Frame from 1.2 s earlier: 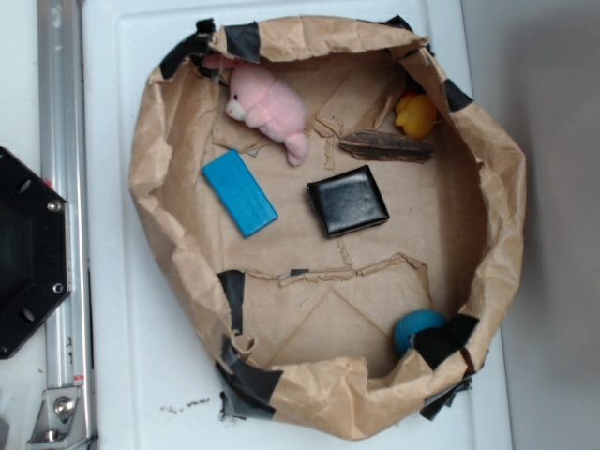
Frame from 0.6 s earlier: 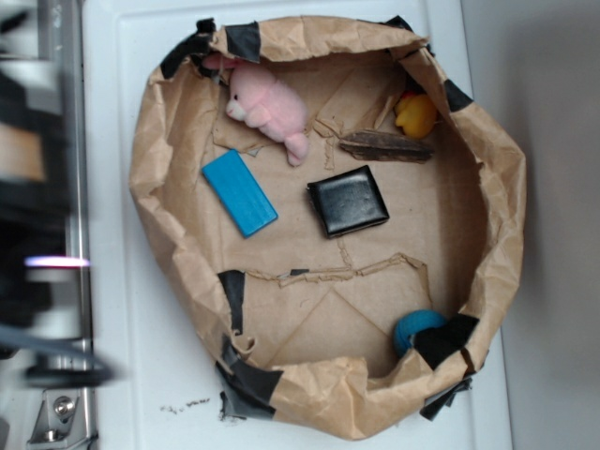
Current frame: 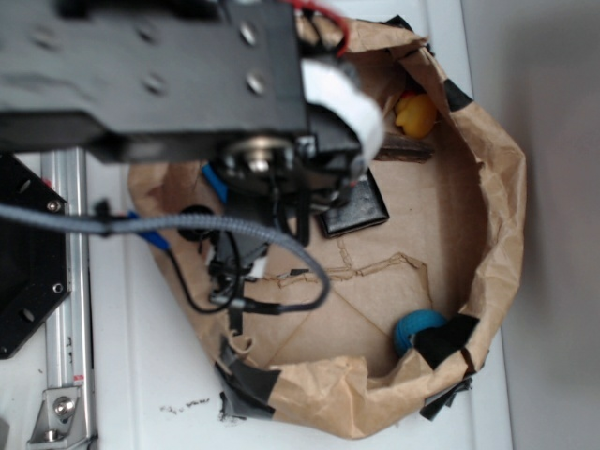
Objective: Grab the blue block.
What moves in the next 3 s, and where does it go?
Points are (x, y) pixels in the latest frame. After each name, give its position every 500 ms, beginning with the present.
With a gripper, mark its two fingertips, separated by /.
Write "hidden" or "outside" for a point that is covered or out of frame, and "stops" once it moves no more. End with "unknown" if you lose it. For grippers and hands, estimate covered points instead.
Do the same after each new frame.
blue block: (240, 192) (240, 192) hidden hidden hidden (258, 177) (285, 150)
black robot gripper: (217, 195)/(305, 120) (206, 203)/(288, 141) (203, 216)/(277, 161) (210, 217)/(270, 172) (221, 207)/(269, 172) (243, 194)/(280, 163) (279, 178)/(317, 137)

